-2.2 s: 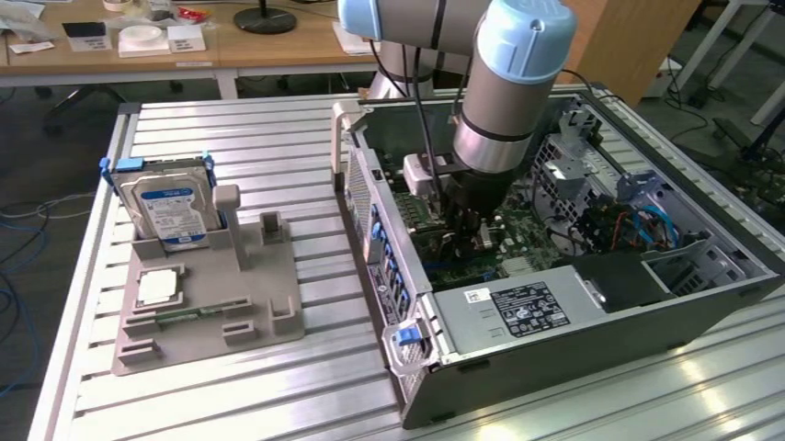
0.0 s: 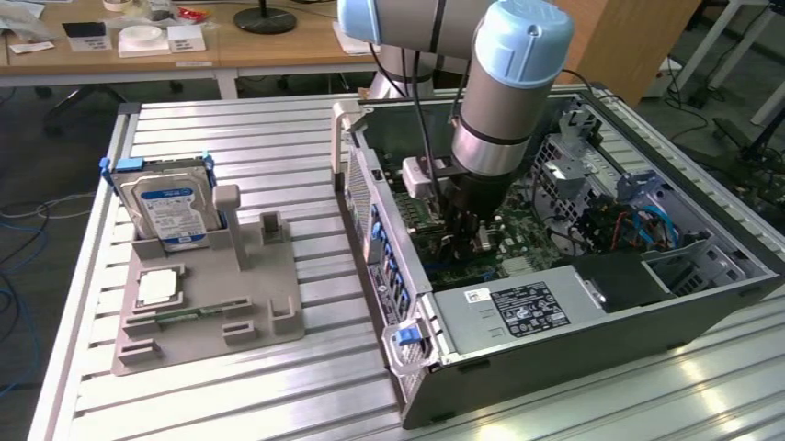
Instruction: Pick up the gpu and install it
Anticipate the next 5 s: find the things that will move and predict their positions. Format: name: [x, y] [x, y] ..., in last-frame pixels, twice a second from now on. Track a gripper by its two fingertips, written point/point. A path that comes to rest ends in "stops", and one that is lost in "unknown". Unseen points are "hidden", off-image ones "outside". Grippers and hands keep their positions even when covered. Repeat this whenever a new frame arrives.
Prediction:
gripper: [448, 253]/[452, 263] [448, 253]/[452, 264] [447, 256]/[451, 266] [446, 257]/[451, 267] [446, 257]/[451, 267] [446, 255]/[452, 269] [447, 251]/[453, 265] [450, 242]/[457, 256] [454, 231]/[460, 246] [455, 230]/[461, 243] [457, 235]/[458, 238]

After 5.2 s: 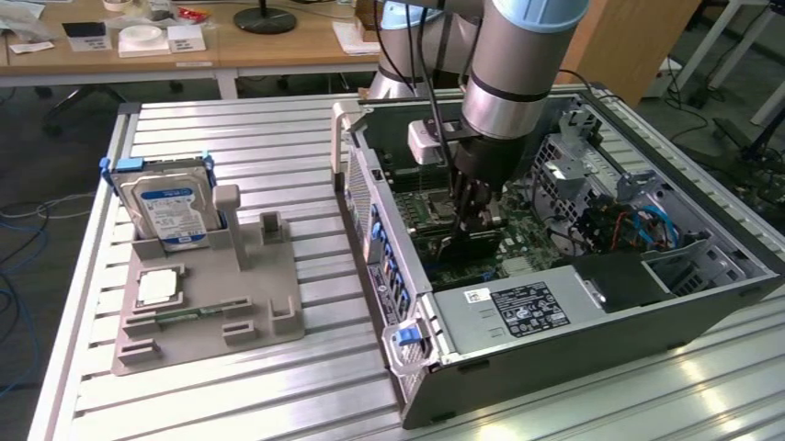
gripper: [458, 236]/[458, 237] [458, 236]/[458, 237] [458, 236]/[458, 237] [458, 236]/[458, 237] [458, 236]/[458, 237] [458, 235]/[458, 236] [458, 234]/[458, 235] [456, 234]/[456, 234] [449, 235]/[449, 236] [443, 237]/[443, 237] [442, 238]/[442, 238]

